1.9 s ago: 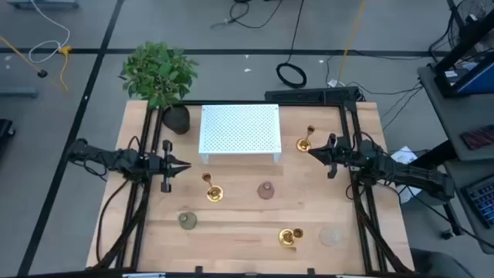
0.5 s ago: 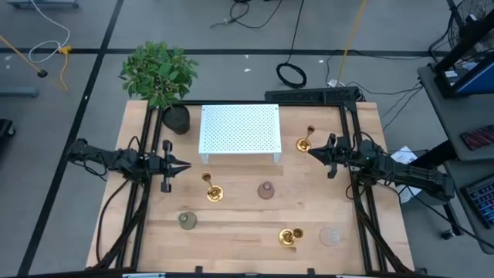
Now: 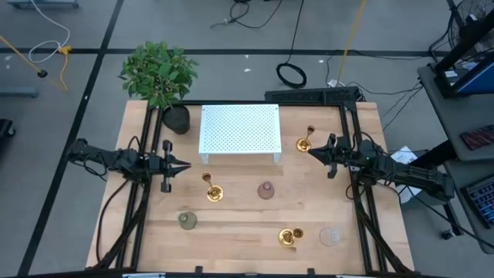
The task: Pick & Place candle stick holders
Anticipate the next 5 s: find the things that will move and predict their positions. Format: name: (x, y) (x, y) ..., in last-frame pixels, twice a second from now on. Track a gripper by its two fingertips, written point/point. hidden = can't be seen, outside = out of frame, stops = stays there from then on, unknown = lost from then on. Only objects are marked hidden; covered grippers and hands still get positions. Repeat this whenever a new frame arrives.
robot's left gripper: (190, 165)/(190, 167) (190, 165)/(190, 167) (190, 165)/(190, 167) (190, 165)/(190, 167) (190, 165)/(190, 167) (188, 162)/(188, 164) (188, 151)/(189, 158) (186, 148)/(188, 160) stops
robot's right gripper: (307, 154)/(307, 154) (307, 154)/(307, 154) (307, 154)/(307, 154) (307, 153)/(307, 153) (309, 150)/(309, 150) (308, 152)/(308, 145) (305, 144)/(310, 134) (310, 132)/(317, 124) (306, 133)/(314, 125) (303, 138)/(309, 130) (304, 134)/(306, 132)

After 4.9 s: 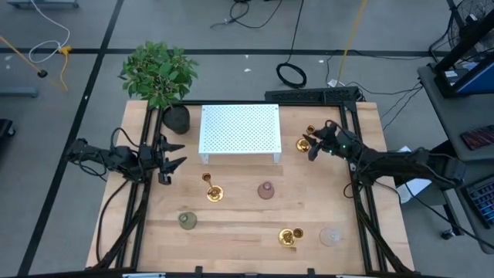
short gold candlestick holder: (306, 140) (303, 133) (294, 124) (282, 115) (269, 105) stops
robot's left gripper: (185, 147)/(186, 158) (185, 147)/(186, 158) (185, 147)/(186, 158) (185, 147)/(186, 158) (185, 147)/(186, 158) (185, 147)/(186, 158) (185, 147)/(186, 158) (185, 147)/(187, 159) (191, 152)/(192, 164) (203, 165)/(202, 176) (216, 181)/(215, 193)
robot's right gripper: (303, 134)/(306, 131) (303, 128)/(303, 128) (297, 109)/(297, 109) (276, 97)/(276, 96) (263, 97)/(263, 97) (262, 96)/(262, 96) (262, 97)/(263, 96) (261, 99)/(264, 94) (268, 101)/(272, 94) (277, 108)/(281, 100) (275, 116)/(278, 107)

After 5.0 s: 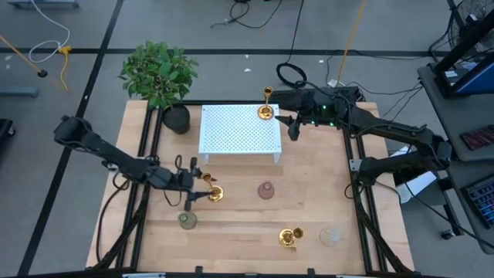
tall gold candlestick holder: (212, 188) (211, 189) (218, 187) (223, 140) (218, 110) (215, 106) (214, 102) stops
robot's left gripper: (216, 181)/(215, 193) (216, 184)/(215, 185) (222, 180)/(222, 181) (225, 129)/(225, 130) (219, 100)/(220, 100) (213, 91)/(213, 91) (211, 90)/(212, 91) (207, 87)/(212, 89) (207, 88)/(212, 89) (207, 88)/(211, 90) (205, 94)/(212, 97)
robot's right gripper: (275, 116)/(278, 107) (276, 122)/(279, 113) (276, 123)/(279, 114) (276, 122)/(279, 114) (276, 122)/(279, 113) (276, 122)/(279, 113) (276, 122)/(279, 113) (275, 126)/(277, 117) (273, 134)/(274, 124) (274, 135)/(275, 125) (281, 152)/(279, 142)

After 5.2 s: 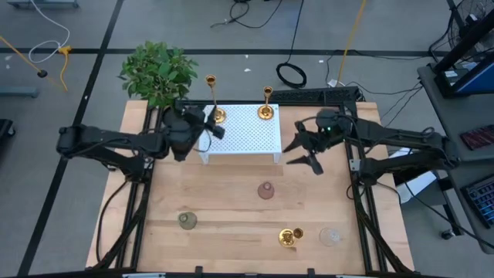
medium gold candlestick holder: (290, 236) (290, 236) (290, 236) (290, 236) (289, 234) (278, 219) (258, 184) (242, 149) (243, 133) (244, 118) (244, 105)
robot's left gripper: (208, 101)/(216, 105) (216, 123)/(222, 130) (216, 129)/(222, 136) (216, 130)/(222, 138) (216, 132)/(222, 139) (216, 132)/(222, 139) (217, 137)/(222, 146) (213, 141)/(218, 150) (212, 141)/(217, 149) stops
robot's right gripper: (286, 163)/(283, 153) (304, 194)/(297, 185) (306, 224)/(298, 216) (295, 238)/(288, 229) (289, 237)/(285, 233) (277, 215)/(277, 214) (257, 181)/(257, 180) (238, 134)/(238, 134) (242, 101)/(242, 100) (242, 96)/(243, 95) (243, 96)/(243, 95)

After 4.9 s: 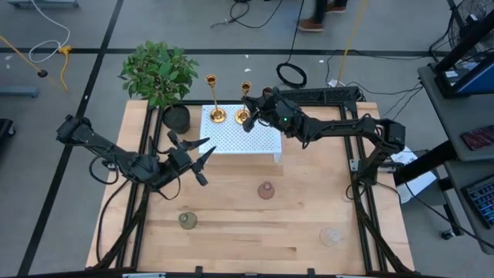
robot's left gripper: (210, 138)/(215, 146) (209, 138)/(215, 146) (209, 138)/(215, 146) (210, 138)/(215, 146) (210, 141)/(215, 149) (203, 160)/(208, 168) (196, 168)/(198, 177) (204, 170)/(207, 178) (206, 168)/(209, 176) stops
robot's right gripper: (242, 96)/(243, 96) (239, 100)/(240, 98) (239, 100)/(243, 95) (239, 101)/(243, 96) (239, 105)/(246, 97) (255, 129)/(260, 119) (273, 171)/(274, 161) (278, 191)/(277, 178) (267, 191)/(268, 178) (262, 194)/(262, 182) (261, 187)/(261, 180)

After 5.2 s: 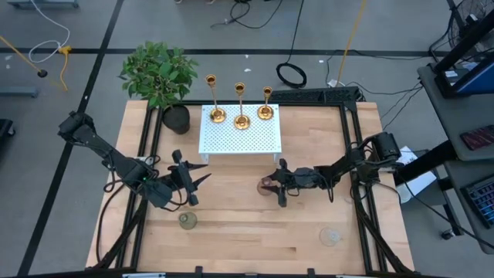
pink glass holder: (265, 186) (263, 177) (267, 141) (266, 136) (267, 134) (266, 136) stops
robot's left gripper: (208, 165)/(211, 173) (208, 165)/(211, 173) (208, 165)/(211, 173) (209, 165)/(211, 173) (209, 165)/(212, 173) (209, 167)/(212, 175) (208, 173)/(210, 182) (208, 175)/(210, 184) (208, 178)/(210, 187) (208, 178)/(210, 187) (211, 172)/(213, 181)
robot's right gripper: (260, 186)/(261, 180) (262, 178)/(261, 172) (261, 137)/(264, 130) (260, 133)/(262, 127) (260, 131)/(264, 123) (259, 129)/(264, 119) (268, 130)/(271, 118) (284, 164)/(283, 151) (312, 207)/(303, 196) (331, 230)/(319, 221) (343, 238)/(331, 231)

